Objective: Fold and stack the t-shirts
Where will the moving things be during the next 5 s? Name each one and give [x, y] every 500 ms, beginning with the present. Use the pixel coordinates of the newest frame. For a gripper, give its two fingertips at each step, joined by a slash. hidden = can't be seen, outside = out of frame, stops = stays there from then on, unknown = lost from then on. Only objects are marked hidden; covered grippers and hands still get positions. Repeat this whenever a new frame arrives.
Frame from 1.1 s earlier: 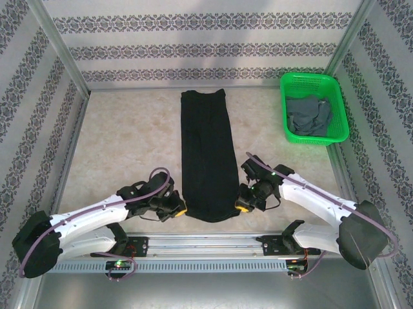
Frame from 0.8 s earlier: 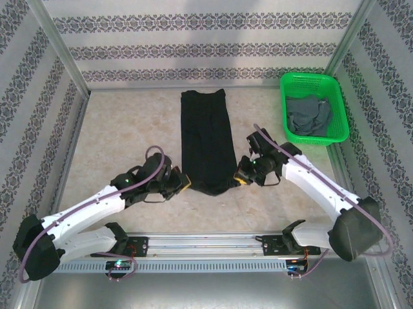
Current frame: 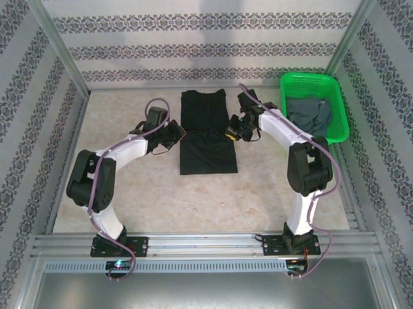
black t-shirt: [206, 134] [206, 132] [206, 132] [206, 132] [206, 133] [202, 151] [201, 157] [202, 147] [203, 140] stops
robot's left gripper: [183, 134]/[184, 134] [180, 130]/[187, 123] [176, 160]/[184, 152] [181, 171]/[187, 161] [186, 162]/[187, 162] [181, 183]/[182, 182] [174, 183]/[174, 183] [178, 148]/[179, 147] [182, 118]/[182, 117] [173, 121]/[180, 112] [195, 161]/[203, 150]
robot's right gripper: [229, 136]/[230, 136] [225, 126]/[233, 131] [236, 145]/[245, 152] [230, 161]/[237, 169] [230, 163]/[231, 164] [229, 181]/[229, 182] [227, 188]/[228, 188] [230, 153]/[231, 154] [225, 123]/[226, 124] [223, 109]/[232, 116] [236, 138]/[245, 148]

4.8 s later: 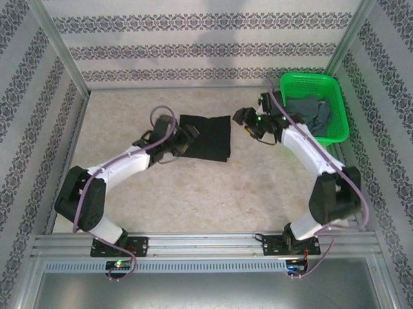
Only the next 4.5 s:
black t-shirt: [203, 138] [203, 136] [192, 128] [140, 117] [126, 112] [118, 110] stops
robot's left gripper: [187, 143]/[195, 133] [199, 162]/[206, 150] [199, 144]/[200, 144] [137, 132]/[137, 131] [120, 129]/[120, 128] [112, 132]/[116, 120] [107, 145]/[118, 127] [112, 152]/[137, 147] [115, 149]/[138, 147] [115, 147]/[137, 144]
robot's right gripper: [234, 120]/[243, 128] [237, 139]/[246, 148] [240, 142]/[248, 152] [241, 143]/[249, 152] [237, 140]/[245, 149] [235, 132]/[243, 141] [248, 122]/[263, 134] [273, 143]/[296, 149] [271, 142]/[293, 143] [270, 141]/[292, 143]

